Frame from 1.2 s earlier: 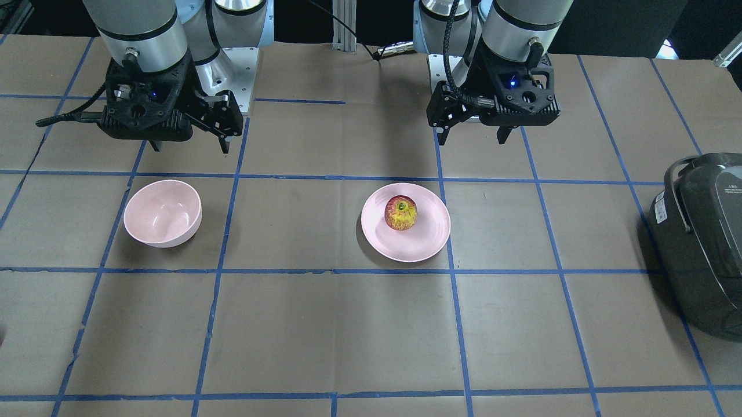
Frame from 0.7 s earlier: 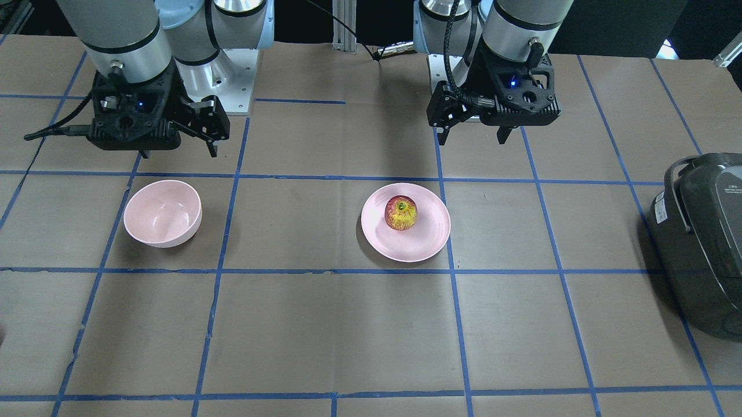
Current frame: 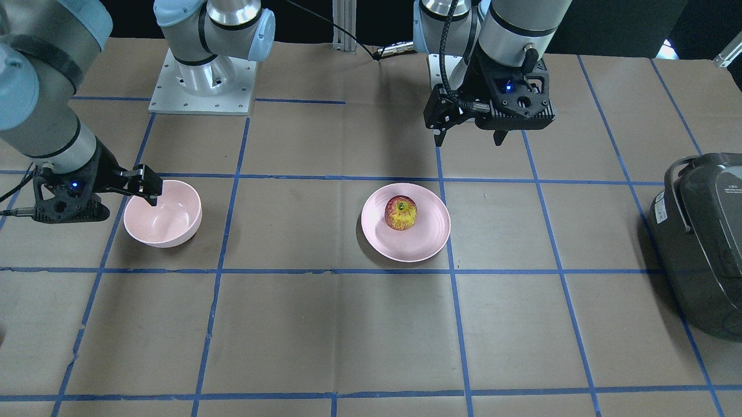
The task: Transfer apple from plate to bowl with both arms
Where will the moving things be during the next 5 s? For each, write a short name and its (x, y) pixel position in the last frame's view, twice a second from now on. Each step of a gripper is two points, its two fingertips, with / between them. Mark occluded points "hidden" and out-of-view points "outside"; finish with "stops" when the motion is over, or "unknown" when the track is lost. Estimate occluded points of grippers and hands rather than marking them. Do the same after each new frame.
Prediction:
red-yellow apple: (401, 213) (401, 213) (401, 213) (401, 213) (401, 213) (402, 212) (403, 212) (400, 197) (379, 186) (305, 196) (294, 203)
pink bowl: (162, 213) (162, 213) (163, 213) (186, 207) (216, 204) (249, 208) (282, 213) stops
robot's left gripper: (493, 142)/(439, 143) (455, 154)/(407, 157) (431, 196)/(390, 198) (422, 209)/(384, 210) (419, 212)/(381, 213) (418, 212)/(382, 212) (419, 211)/(386, 211) (424, 190)/(390, 191) (402, 179)/(366, 180) (318, 194)/(280, 193) (304, 198)/(268, 197)
robot's right gripper: (154, 201)/(102, 204) (150, 218)/(106, 220) (152, 212)/(127, 214) (136, 205)/(135, 205) (201, 199)/(199, 199) (247, 202)/(246, 202) (255, 206)/(252, 206) (257, 212)/(228, 211) (212, 204)/(160, 198) (186, 158)/(126, 151) (168, 154)/(105, 147)

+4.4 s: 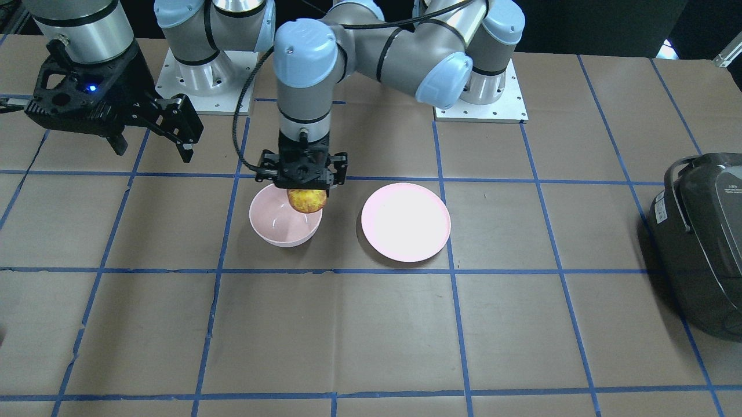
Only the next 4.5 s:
red-yellow apple: (306, 196) (295, 202) (289, 208) (292, 212) (295, 216) stops
robot's left gripper: (327, 193)/(289, 192) (304, 197)/(267, 196) (305, 207)/(270, 206) (307, 205)/(268, 204) (353, 168)/(306, 166) (466, 138)/(414, 137) (506, 140)/(452, 141) stops
robot's right gripper: (187, 160)/(127, 153) (173, 155)/(111, 147) (149, 152)/(82, 143) (151, 151)/(84, 143) (167, 151)/(102, 146) (190, 154)/(127, 154) (202, 162)/(142, 163) stops

